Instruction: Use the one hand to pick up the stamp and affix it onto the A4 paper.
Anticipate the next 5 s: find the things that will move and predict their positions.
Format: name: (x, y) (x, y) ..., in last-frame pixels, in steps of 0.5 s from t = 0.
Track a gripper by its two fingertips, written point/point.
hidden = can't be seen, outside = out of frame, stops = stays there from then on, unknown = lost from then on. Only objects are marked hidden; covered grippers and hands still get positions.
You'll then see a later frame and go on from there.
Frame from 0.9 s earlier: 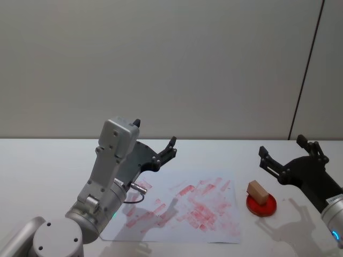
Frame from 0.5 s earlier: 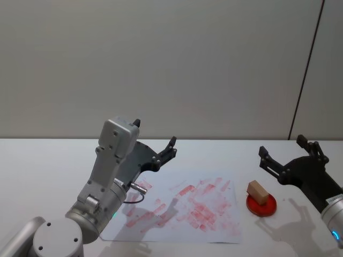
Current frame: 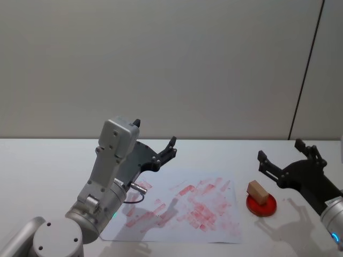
wooden block stamp: (258, 193) (258, 193) (258, 193) (258, 193) (256, 189) (255, 186) (244, 178) (231, 187) (227, 203) (226, 211) (226, 212)
robot's right gripper: (262, 156)/(296, 144) (258, 175)/(290, 162) (250, 188)/(279, 174) (243, 194)/(269, 181) (247, 191)/(261, 184) (251, 186)/(257, 183) (238, 173)/(244, 170) (223, 183)/(229, 179) (219, 201)/(225, 196) (220, 210)/(225, 206) (220, 212)/(226, 207)

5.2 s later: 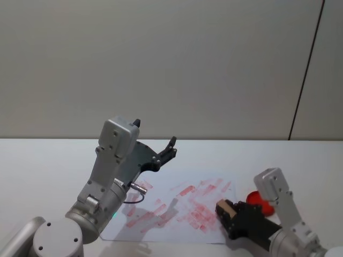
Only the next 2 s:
wooden block stamp: (227, 212) (238, 187) (254, 187) (260, 191) (262, 192)
robot's right gripper: (220, 208)/(226, 203) (232, 184)/(239, 180) (248, 183)/(254, 180) (255, 187)/(262, 184) (252, 190)/(267, 182)

